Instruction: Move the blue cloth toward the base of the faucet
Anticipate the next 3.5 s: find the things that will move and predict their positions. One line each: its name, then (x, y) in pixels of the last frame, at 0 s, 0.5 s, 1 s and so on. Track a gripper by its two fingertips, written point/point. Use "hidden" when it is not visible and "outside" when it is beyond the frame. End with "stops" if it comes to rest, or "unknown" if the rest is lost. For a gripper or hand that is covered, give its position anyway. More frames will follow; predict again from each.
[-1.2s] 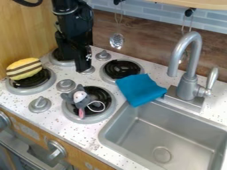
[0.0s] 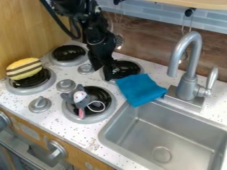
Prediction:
blue cloth: (140, 89) (140, 89) (140, 89) (140, 90) (146, 86) (154, 81) stops
black robot gripper: (109, 80)/(96, 70) (130, 84)/(118, 73) (143, 89)/(132, 77) (142, 96)/(132, 85) (149, 94)/(139, 83) (157, 88)/(147, 78) stops

